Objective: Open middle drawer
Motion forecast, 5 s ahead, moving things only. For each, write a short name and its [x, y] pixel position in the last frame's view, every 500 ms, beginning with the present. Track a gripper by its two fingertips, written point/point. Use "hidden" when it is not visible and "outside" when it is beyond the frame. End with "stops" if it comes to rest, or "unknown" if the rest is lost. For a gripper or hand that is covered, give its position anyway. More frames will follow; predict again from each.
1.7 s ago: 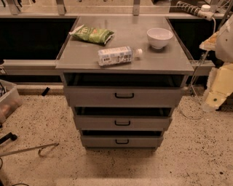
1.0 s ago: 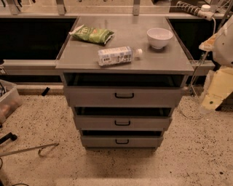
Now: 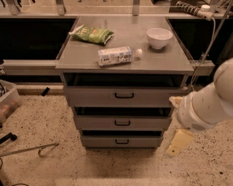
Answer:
robot gripper: [170, 99]/[167, 156] [168, 105]/[163, 158] [162, 110]/[155, 160] [154, 116]/[146, 161] [146, 121]/[138, 162] [143, 122]/[134, 162] [141, 122]/[131, 161] [140, 122]/[131, 157] [141, 120]/[132, 154] [142, 118]/[132, 150] [143, 114]/[132, 145]

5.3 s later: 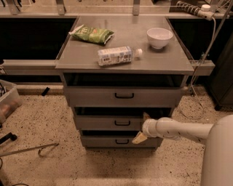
grey drawer with black handle: [123, 117] [123, 117] [123, 117] [123, 117] [123, 119] [123, 121] [123, 122] [123, 123] [123, 124] [123, 127] [123, 130]
robot gripper: [144, 113]/[133, 142] [143, 111]/[132, 140] [142, 110]/[131, 139] [141, 112]/[132, 142] [140, 114]/[132, 145] [138, 120]/[132, 150] [138, 121]/[132, 153] [139, 122]/[133, 154] [139, 125]/[134, 157] [138, 130]/[134, 161] [139, 134]/[136, 167]

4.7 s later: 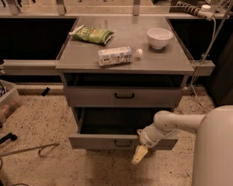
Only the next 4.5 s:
grey drawer with black handle: [123, 128] [123, 132] [123, 136] [123, 136] [123, 136] [124, 138] [124, 143] [124, 143] [124, 146] [124, 147]
robot gripper: [138, 131]/[134, 163] [139, 136]/[136, 169] [141, 140]/[139, 175] [136, 135]/[135, 169] [137, 139]/[137, 174] [141, 149]/[142, 182] [146, 163]/[151, 185] [145, 163]/[150, 185] [146, 167]/[151, 185] [147, 170]/[153, 185]

